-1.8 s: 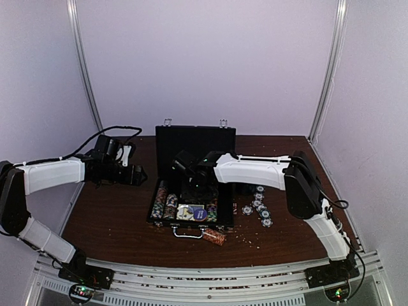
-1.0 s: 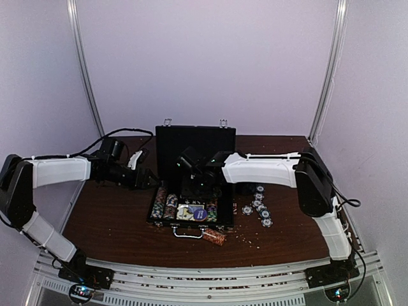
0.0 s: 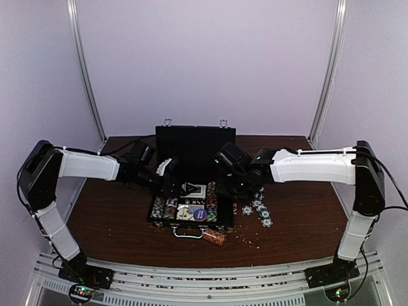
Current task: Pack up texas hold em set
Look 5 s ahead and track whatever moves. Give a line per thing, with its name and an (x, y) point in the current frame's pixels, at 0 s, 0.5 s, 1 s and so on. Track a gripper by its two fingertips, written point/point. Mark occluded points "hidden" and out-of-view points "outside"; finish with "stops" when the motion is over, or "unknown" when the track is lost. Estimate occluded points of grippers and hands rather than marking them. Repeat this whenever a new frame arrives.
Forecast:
left gripper: (183, 193)/(182, 190) (189, 193)/(189, 190) (192, 193)/(192, 189) (191, 193)/(192, 190) (190, 195)/(191, 191) (189, 196)/(190, 192) (191, 198)/(191, 194) (192, 196)/(192, 193) (180, 174)/(179, 171) (161, 172)/(160, 169) (160, 173)/(159, 170)
right gripper: (217, 193)/(217, 189) (233, 192)/(233, 188) (241, 192)/(241, 188) (242, 193)/(242, 189) (243, 194)/(243, 190) (243, 194)/(243, 190) (243, 194)/(243, 190) (245, 194)/(245, 191) (252, 197)/(251, 192) (240, 215)/(240, 208) (234, 216)/(234, 209)

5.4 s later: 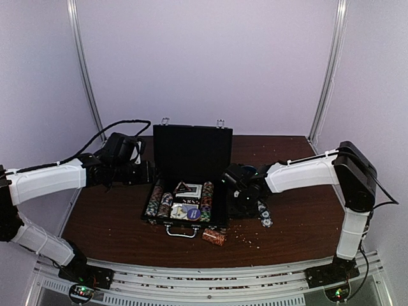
left gripper: (159, 173)/(158, 171) (156, 173)/(155, 171) (153, 179)/(152, 176) (151, 185)/(149, 182) (148, 191)/(147, 189) (150, 203)/(149, 200) (152, 209)/(152, 206) (160, 213)/(160, 210) (157, 202)/(156, 199) (154, 197)/(153, 194) (154, 197)/(152, 195)
right gripper: (228, 216)/(228, 209) (225, 213)/(226, 207) (223, 212)/(224, 208) (223, 210)/(223, 207) (222, 208)/(223, 205) (222, 198)/(223, 195) (215, 199)/(216, 196) (193, 198)/(194, 195) (184, 201)/(184, 198) stops

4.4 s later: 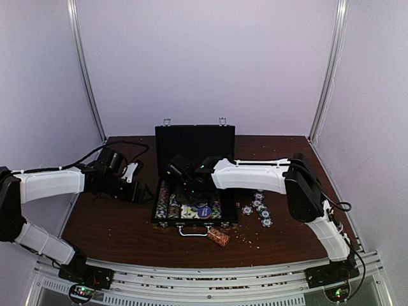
left gripper: (154, 197)/(153, 194) (154, 197)/(152, 195) (153, 198)/(152, 195) (153, 198)/(152, 195) (153, 198)/(152, 195) (153, 196)/(152, 194) (155, 190)/(154, 187) (156, 190)/(155, 187) (155, 189)/(154, 187) stops
right gripper: (182, 203)/(182, 200) (184, 202)/(184, 199) (185, 202)/(185, 198) (185, 201)/(185, 198) (185, 201)/(185, 197) (184, 200)/(184, 196) (203, 195)/(203, 190) (238, 205)/(238, 199) (237, 201)/(237, 195) (234, 198)/(233, 191) (232, 200)/(231, 192)

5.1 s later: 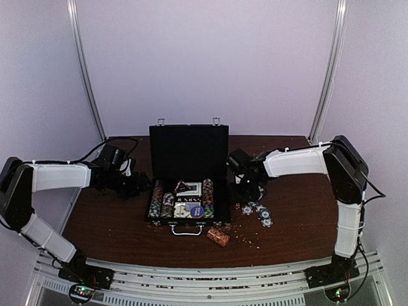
black poker case: (189, 175) (189, 175) (189, 175) (191, 175) (196, 174) (199, 174) stops
triangular all-in marker: (183, 187) (183, 187) (183, 187) (185, 187) (190, 187) (193, 186) hidden hidden hidden hidden hidden
red die: (183, 200) (183, 200) (183, 200) (185, 199) (191, 199) (194, 198) hidden hidden hidden hidden hidden
left gripper: (152, 187)/(151, 185) (151, 191)/(150, 188) (151, 194)/(150, 191) (159, 202)/(159, 199) (164, 200)/(163, 197) (158, 188)/(157, 186) (152, 179)/(150, 177) (149, 178)/(148, 176) stops
right gripper: (232, 201)/(231, 194) (231, 208)/(231, 201) (231, 208)/(231, 204) (233, 205)/(233, 202) (228, 199)/(227, 195) (207, 191)/(206, 187) (190, 195)/(189, 192) (187, 197)/(186, 194) (186, 198)/(186, 195) stops

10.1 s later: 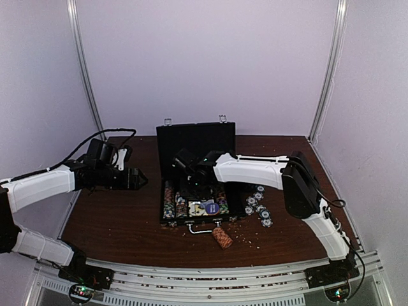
left gripper: (148, 182)/(147, 179) (148, 182)/(147, 179) (148, 182)/(147, 179) (148, 182)/(147, 180) (148, 182)/(147, 180) (148, 182)/(147, 180) (153, 183)/(151, 180) (158, 183)/(157, 181) stops
right gripper: (185, 199)/(184, 196) (182, 199)/(182, 196) (182, 198)/(181, 195) (185, 196)/(184, 193) (187, 196)/(186, 193) (186, 198)/(185, 195) (195, 213)/(195, 206) (208, 232)/(208, 219) (213, 242)/(211, 227) (217, 244)/(213, 231) (219, 245)/(214, 232)

